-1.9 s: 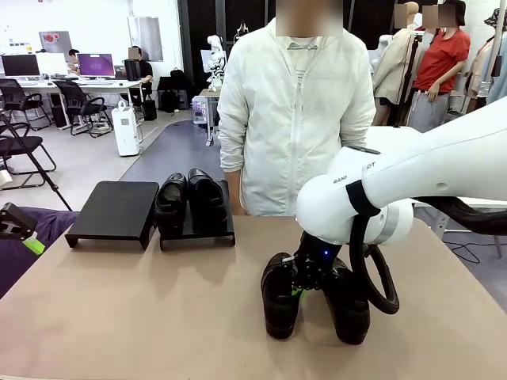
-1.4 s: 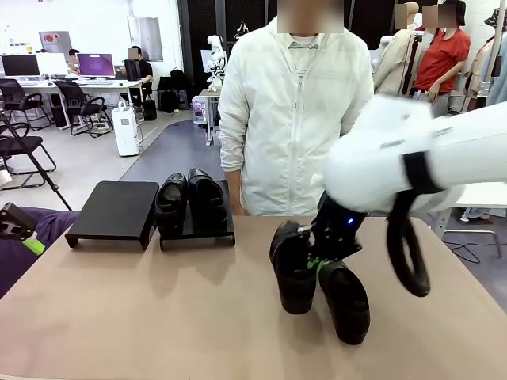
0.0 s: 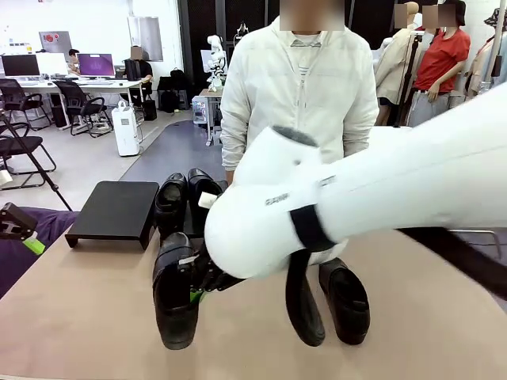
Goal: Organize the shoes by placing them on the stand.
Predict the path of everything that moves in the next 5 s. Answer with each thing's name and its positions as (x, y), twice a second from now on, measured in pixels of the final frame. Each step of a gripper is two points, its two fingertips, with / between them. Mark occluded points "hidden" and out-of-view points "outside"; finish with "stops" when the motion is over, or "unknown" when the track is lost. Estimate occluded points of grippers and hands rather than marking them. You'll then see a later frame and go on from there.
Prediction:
black leather shoe: (176, 291) (181, 311) (185, 314) (190, 317) stops
robot's left gripper: (38, 251)/outside (38, 251)/outside (38, 251)/outside (38, 251)/outside (38, 251)/outside (38, 251)/outside (38, 251)/outside (52, 252)/(7, 271) (193, 288)/(144, 307) (214, 297)/(165, 318) (221, 292)/(175, 304)
robot's right gripper: (197, 297)/(195, 296) (197, 314)/(196, 314) (204, 313)/(194, 311) (244, 279)/(211, 272) (411, 251)/(380, 226) (453, 251)/(421, 221) stops

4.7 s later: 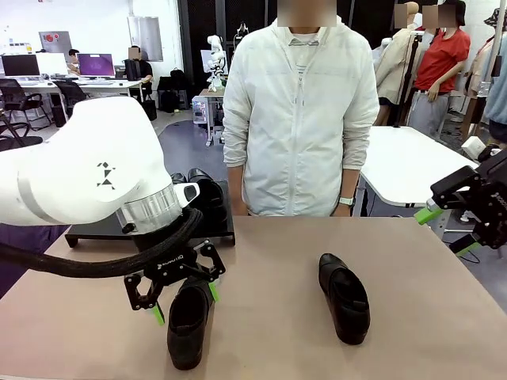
black leather shoe: (190, 317) (190, 317) (190, 317) (190, 317) (193, 317) (193, 300) (165, 272) (145, 264) (93, 230) (74, 206) (72, 206)
robot's left gripper: (214, 297)/(164, 318) (230, 287)/(187, 295) (230, 300)/(190, 306) (230, 309)/(197, 314) (220, 312)/(207, 314) (211, 293)/(210, 293) (168, 257)/(166, 256) (155, 261)/(153, 260) (82, 205)/(81, 205) (85, 200)/(84, 200) (74, 200)/(73, 200)

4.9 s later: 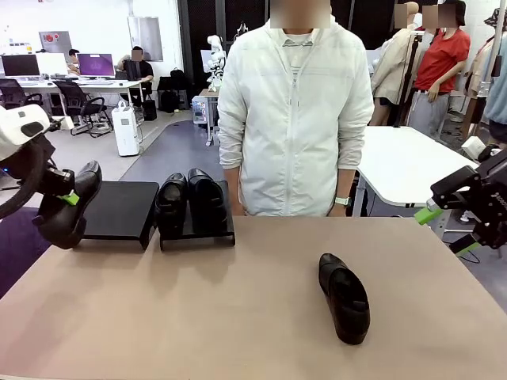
black leather shoe: (70, 207) (80, 199) (91, 190) (89, 192) (88, 194) (90, 196) stops
robot's left gripper: (74, 200)/(73, 200) (72, 185)/(71, 185) (93, 183)/(92, 183) (94, 186)/(93, 186) (96, 188)/(93, 187) (107, 174)/(90, 173) (106, 173)/(82, 180) (59, 187)/(42, 207) (50, 228)/(22, 247) (49, 220)/(23, 241) (49, 220)/(23, 241)

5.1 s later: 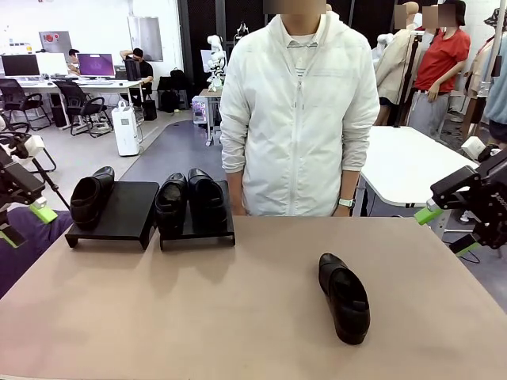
black leather shoe: (345, 298) (345, 298) (345, 298) (345, 298) (345, 298) (345, 298) (345, 298) (367, 278) (386, 255) (383, 259) (277, 278)
robot's right gripper: (451, 250)/(419, 221) (359, 248)/(320, 238) (350, 262)/(310, 261) (355, 282)/(314, 282) (349, 293)/(310, 289) (343, 293)/(315, 290) (335, 295)/(326, 294) (344, 281)/(343, 281) (373, 246)/(372, 246) (370, 252)/(368, 251) (264, 270)/(262, 270)

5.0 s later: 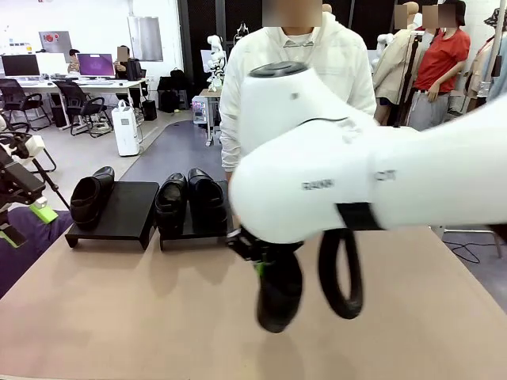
black leather shoe: (277, 278) (262, 293) (246, 309) (237, 318) stops
robot's left gripper: (49, 220)/(23, 241) (49, 220)/(23, 241) (49, 220)/(23, 241) (49, 220)/(23, 241) (49, 220)/(23, 241) (49, 220)/(23, 241) (49, 220)/(23, 241) (49, 220)/(23, 241) (119, 245)/(84, 255) (212, 300)/(171, 292) (218, 303)/(177, 298)
robot's right gripper: (264, 270)/(262, 270) (233, 291)/(232, 291) (230, 304)/(224, 303) (253, 277)/(226, 274) (388, 265)/(347, 245) (461, 261)/(427, 226) stops

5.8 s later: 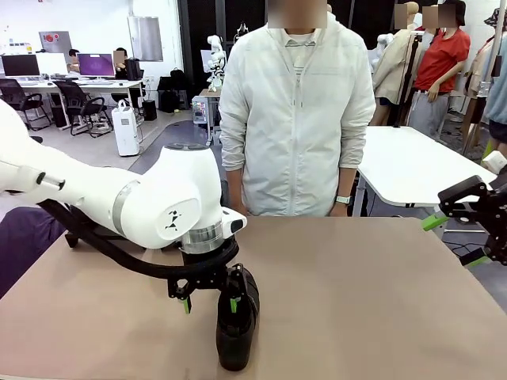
black leather shoe: (237, 318) (237, 318) (237, 318) (239, 311) (210, 256) (121, 227) (91, 224) (100, 214) (102, 193) (108, 178) (121, 179)
robot's left gripper: (232, 308)/(191, 308) (228, 314)/(196, 315) (222, 322)/(211, 322) (222, 316)/(220, 316) (211, 257)/(209, 257) (81, 226)/(79, 226) (68, 234)/(66, 234) (73, 228)/(72, 229) (89, 192)/(88, 192) (92, 193)/(91, 193) (103, 192)/(102, 192)

